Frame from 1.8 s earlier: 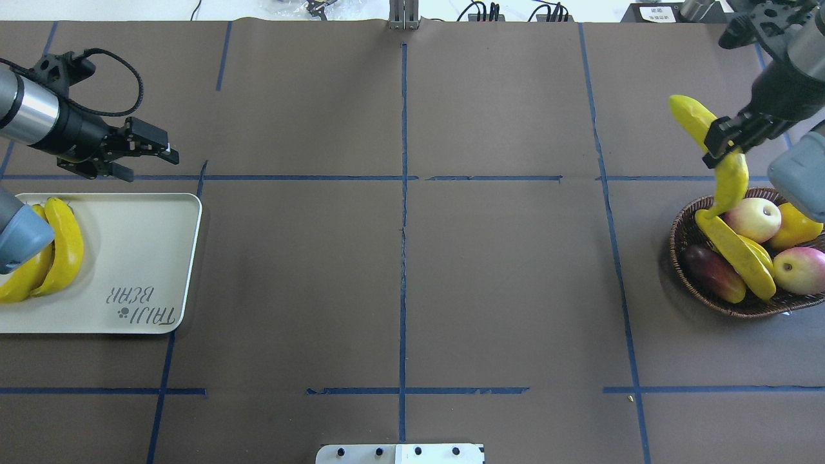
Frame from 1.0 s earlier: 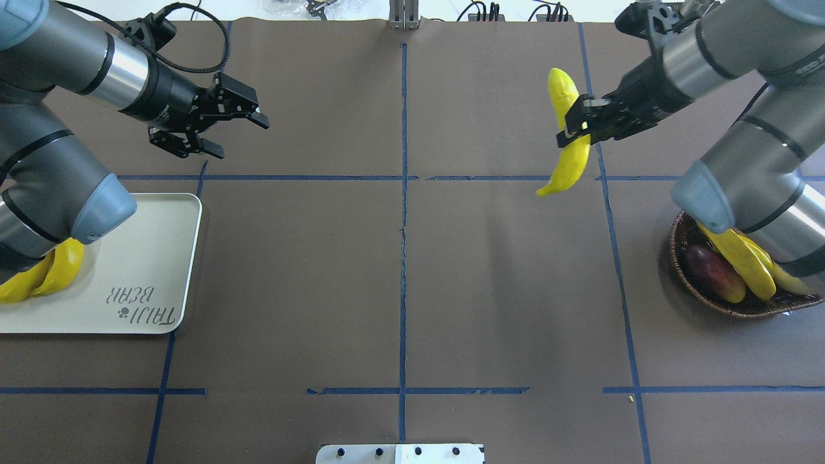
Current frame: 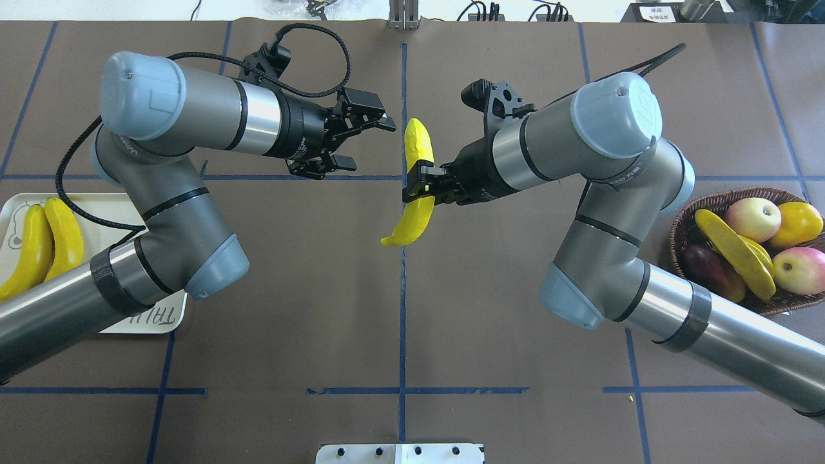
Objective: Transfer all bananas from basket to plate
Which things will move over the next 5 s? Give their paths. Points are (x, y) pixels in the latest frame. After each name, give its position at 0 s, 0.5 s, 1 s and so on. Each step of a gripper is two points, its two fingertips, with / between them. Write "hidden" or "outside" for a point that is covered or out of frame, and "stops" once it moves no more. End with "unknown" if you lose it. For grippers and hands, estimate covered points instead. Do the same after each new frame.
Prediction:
bright yellow banana: (414, 183) (396, 195) (389, 202) (389, 202) (388, 208) (388, 209) (389, 210) (377, 209) (330, 197) (267, 204) (180, 241)
robot's left gripper: (357, 164)/(393, 128) (367, 171)/(404, 137) (377, 187)/(413, 155) (386, 186)/(414, 162) (388, 185)/(414, 162) (391, 183)/(412, 165) (394, 181)/(411, 166) (393, 179)/(408, 166) (358, 167)/(372, 153) (269, 167)/(285, 153) (173, 214)/(193, 205)
robot's right gripper: (404, 197)/(423, 201) (382, 208)/(401, 212) (380, 207)/(400, 211) (380, 207)/(399, 210) (378, 212)/(397, 215) (378, 213)/(397, 216) (376, 213)/(396, 216) (368, 198)/(413, 206) (419, 143)/(467, 158) (498, 116)/(549, 125) (584, 101)/(638, 98)

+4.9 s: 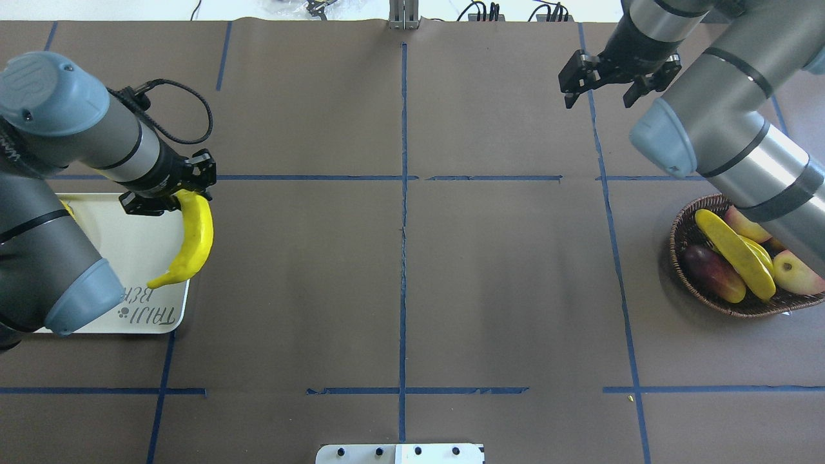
bright yellow banana: (190, 238) (143, 252) (107, 260) (93, 255) (85, 250) stops
robot's left gripper: (191, 205)/(210, 194) (125, 237)/(146, 229) (112, 225)/(131, 218) (89, 220)/(108, 212) (82, 220)/(104, 211) (38, 194)/(84, 173) (42, 174)/(89, 154) (58, 169)/(105, 158) (72, 172)/(119, 163) stops
robot's right gripper: (566, 105)/(620, 104) (636, 91)/(689, 82) (641, 90)/(694, 80) (641, 90)/(694, 80) (640, 89)/(693, 80) (639, 88)/(693, 79) (653, 103)/(707, 94) (704, 171)/(760, 159) (714, 234)/(767, 214) (719, 276)/(768, 250) (734, 288)/(775, 261)

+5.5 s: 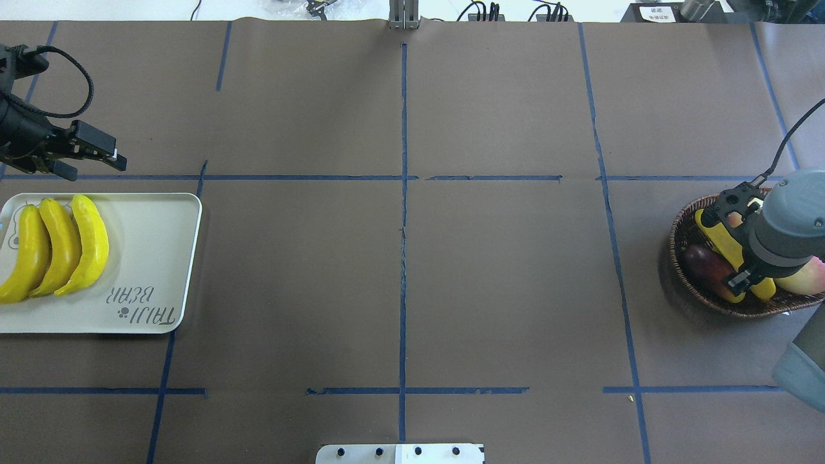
darker yellow banana: (737, 253) (735, 250) (747, 239) (735, 215) (693, 179) (649, 151) (607, 132) (580, 133) (488, 159) (447, 175) (411, 185)
robot's left gripper: (76, 175)/(123, 166) (76, 175)/(123, 166) (77, 175)/(123, 166) (78, 174)/(124, 165) (82, 171)/(128, 162) (86, 168)/(132, 159) (118, 164)/(164, 154) (179, 162)/(224, 153) (228, 146)/(271, 130) (295, 142)/(336, 121) (334, 145)/(375, 118)
robot's right gripper: (739, 286)/(771, 265) (743, 281)/(763, 268) (751, 272)/(772, 259) (746, 250)/(770, 236) (693, 214)/(719, 203) (642, 181)/(668, 175) (588, 163)/(613, 163) (531, 164)/(552, 168) (473, 185)/(491, 190) (423, 202)/(440, 207) (393, 212)/(411, 216)

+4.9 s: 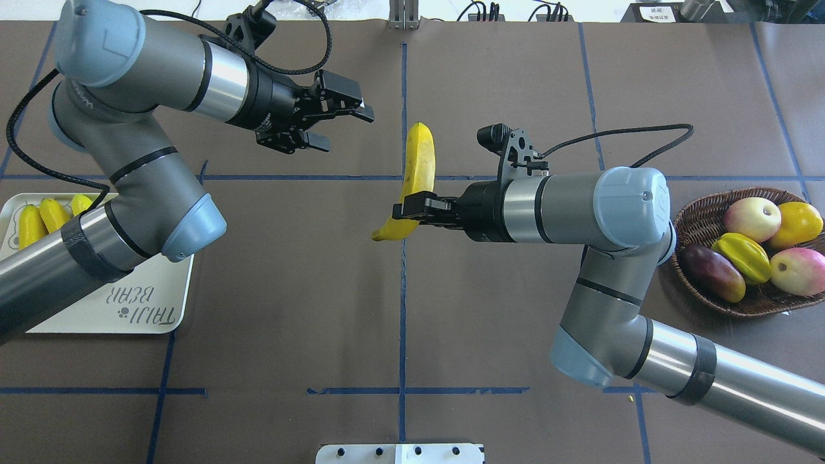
darker yellow banana: (412, 184) (404, 187) (387, 192) (385, 192) (385, 192) (385, 193) (385, 195) (385, 197) (384, 198) (384, 199) (373, 191)
robot's left gripper: (330, 144)/(370, 118) (356, 153)/(398, 125) (376, 168)/(418, 141) (383, 182)/(424, 157) (391, 181)/(420, 163) (392, 179)/(419, 163) (394, 178)/(419, 163) (398, 176)/(415, 166) (398, 174)/(413, 165) (394, 170)/(409, 160) (367, 162)/(381, 151)
robot's right gripper: (397, 211)/(415, 215) (382, 214)/(400, 219) (368, 218)/(386, 223) (366, 218)/(385, 223) (366, 217)/(385, 222) (367, 218)/(385, 223) (367, 221)/(386, 225) (367, 223)/(385, 228) (361, 217)/(391, 225) (382, 190)/(425, 205) (417, 172)/(462, 188)

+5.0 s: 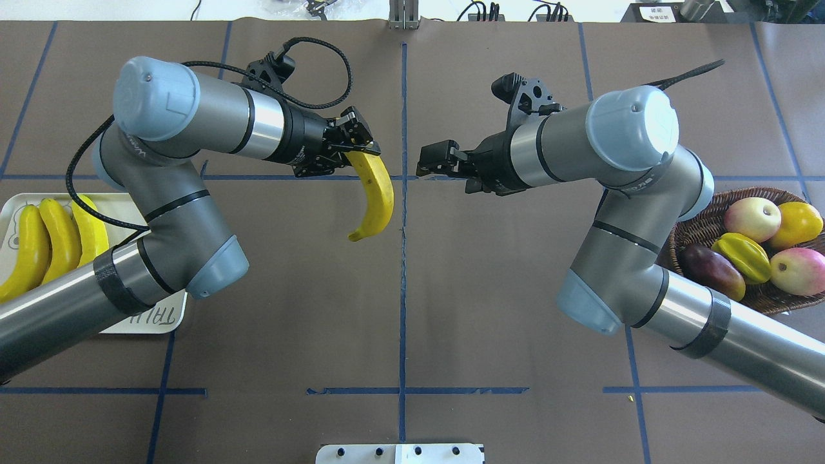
darker yellow banana: (373, 191) (345, 184) (310, 179) (260, 198) (196, 224) (149, 247) (136, 258) (129, 250) stops
robot's left gripper: (365, 162)/(379, 151) (335, 156)/(349, 145) (299, 151)/(314, 139) (240, 172)/(259, 164) (183, 197)/(205, 195) (146, 224)/(168, 222) (138, 229)/(157, 225) (127, 226)/(145, 222) (120, 228)/(146, 221) (84, 200)/(130, 188) outside/(37, 151)
robot's right gripper: (419, 171)/(464, 187) (439, 162)/(484, 178) (476, 160)/(525, 171) (527, 149)/(579, 153) (600, 124)/(654, 118) (704, 113)/(756, 101) (747, 118)/(797, 103) (749, 119)/(799, 104) (748, 118)/(799, 103) (748, 117)/(799, 101) (763, 123)/(814, 107)

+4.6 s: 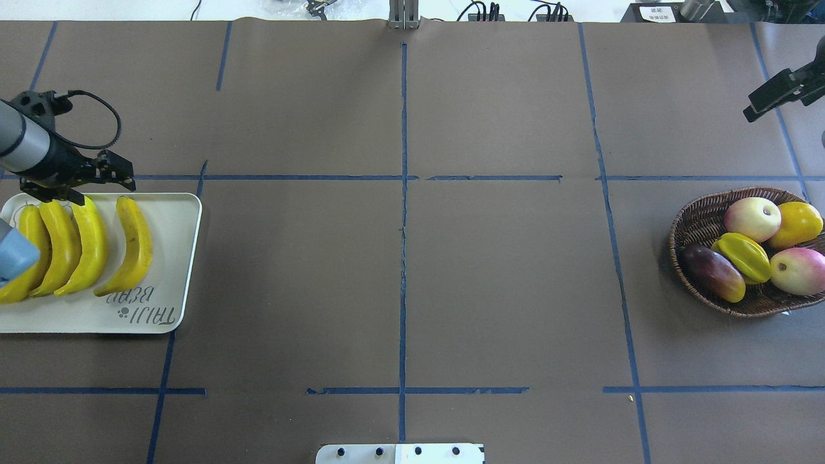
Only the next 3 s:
robot's left gripper: (66, 187)/(115, 175) outside/(0, 148) outside outside outside outside outside
robot's right gripper: (748, 117)/(799, 102) (774, 125)/(824, 108) outside outside stops

